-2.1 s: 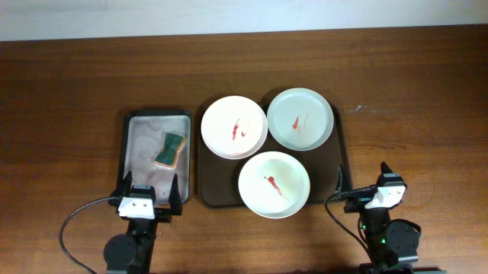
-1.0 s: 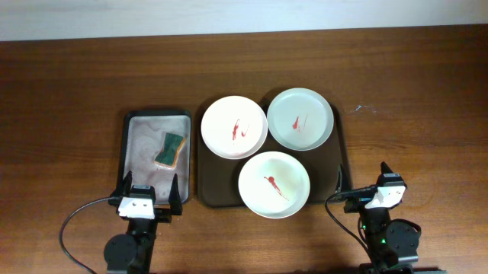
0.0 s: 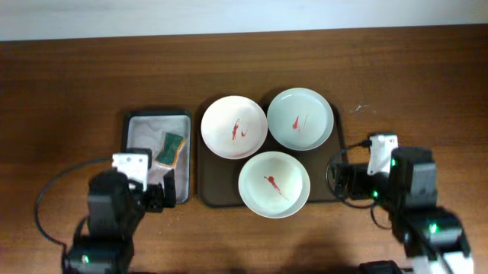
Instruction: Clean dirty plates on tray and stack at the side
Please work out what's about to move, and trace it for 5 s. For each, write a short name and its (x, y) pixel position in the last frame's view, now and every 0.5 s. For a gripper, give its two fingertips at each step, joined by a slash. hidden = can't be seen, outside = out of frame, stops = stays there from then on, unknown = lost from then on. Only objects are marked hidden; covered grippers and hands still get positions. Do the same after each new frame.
green and orange sponge: (169, 150) (169, 150) (169, 151) (169, 156) (167, 157) (166, 157) (165, 158) (169, 150) (175, 136) (175, 128) (175, 124)
robot's left gripper: (131, 170)/(173, 173) (142, 142)/(180, 144) (163, 150)/(179, 152) (170, 155)/(170, 155) (170, 165)/(170, 165) (165, 156)/(165, 156) (165, 159)/(165, 159) (165, 159)/(165, 159) (174, 130)/(174, 130) stops
robot's right gripper: (332, 165)/(370, 162) (326, 159)/(363, 157) (325, 159)/(362, 157) (325, 159)/(362, 158) (318, 176)/(332, 177) (302, 172)/(304, 172) (301, 177)/(302, 177) stops

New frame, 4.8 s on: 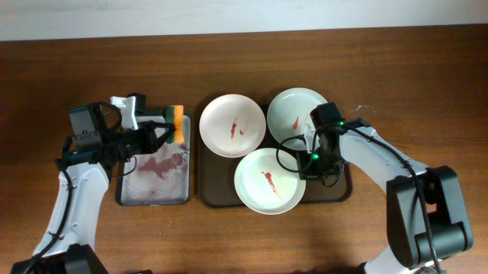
green and orange sponge: (175, 124) (175, 124) (155, 152) (176, 159) (251, 153) (282, 183) (283, 185) (262, 170) (235, 159) (192, 162) (174, 166)
robot's left gripper: (174, 127)/(174, 127) (174, 127)/(174, 127) (147, 158)/(147, 158) (171, 161)/(171, 161) (251, 153)/(251, 153) (282, 183)/(282, 183) (284, 187)/(284, 187) (266, 171)/(266, 171) (250, 161)/(250, 161) (174, 150)/(174, 150) (161, 158)/(185, 158)

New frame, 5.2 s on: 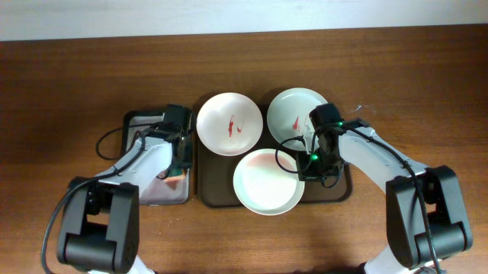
cream plate: (268, 182) (269, 182) (275, 177) (283, 168) (288, 151) (287, 132) (288, 129) (349, 125) (380, 142) stops
robot's left gripper: (166, 157)/(183, 157) (165, 163)/(183, 162) (156, 150)/(184, 149) (162, 155)/(195, 152) stops
robot's right gripper: (301, 179)/(301, 179) (301, 179)/(301, 179) (301, 179)/(301, 179) (309, 166)/(309, 166) (318, 140)/(318, 140) (316, 129)/(316, 129) (318, 127)/(318, 127) (385, 135)/(385, 135) (408, 156)/(412, 160) (323, 116)/(334, 116) (255, 141)/(264, 142)

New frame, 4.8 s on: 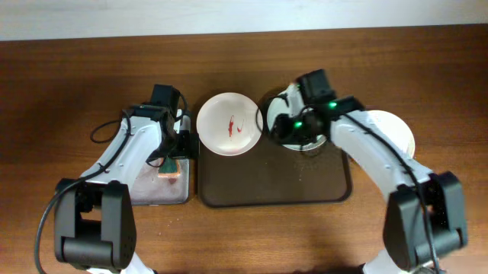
pinkish white plate: (230, 124) (231, 123) (231, 123) (230, 123) (230, 123) (240, 152) (249, 157) stops
robot's right gripper: (271, 135)/(281, 136) (253, 146)/(257, 147) (255, 148)/(264, 148) (250, 145)/(255, 145) (250, 141)/(256, 143) (263, 154)/(264, 154) (277, 137)/(278, 137) (274, 171)/(286, 173) (271, 188)/(275, 190) (262, 179)/(275, 184) (261, 181)/(273, 186)

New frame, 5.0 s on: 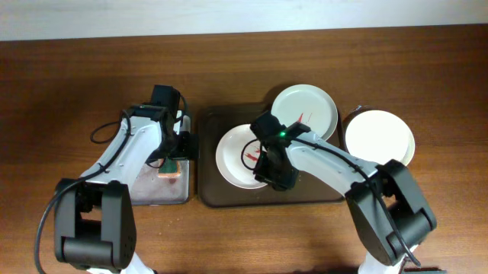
robot's left gripper: (161, 157)/(196, 154) (161, 157)/(196, 154) (161, 157)/(196, 155) (161, 158)/(196, 155) (162, 157)/(194, 155) (158, 159)/(184, 155) (157, 162)/(184, 157) (157, 162)/(184, 157) (158, 164)/(183, 159) (164, 160)/(176, 157) (170, 157)/(170, 157)
robot's right gripper: (261, 181)/(273, 186) (278, 167)/(279, 167) (264, 157)/(298, 157) (278, 173)/(284, 175) (281, 154)/(281, 154) (282, 150)/(282, 150) (277, 165)/(280, 165) (275, 162)/(279, 162) (274, 159)/(274, 159) stops

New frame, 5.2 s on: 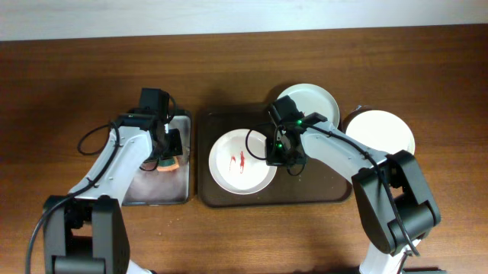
green and orange sponge: (167, 156) (165, 146) (163, 136) (175, 132) (167, 126) (167, 126) (167, 126) (167, 127) (168, 156) (182, 159) (190, 161)
robot's left gripper: (168, 151)/(168, 151) (172, 159)/(172, 159) (162, 139)/(162, 139) (172, 134)/(172, 134) (165, 129)/(165, 129) (166, 129)/(166, 129) (166, 129)/(166, 129) (165, 129)/(165, 129) (166, 156)/(166, 156) (181, 162)/(181, 162) (193, 161)/(193, 161)

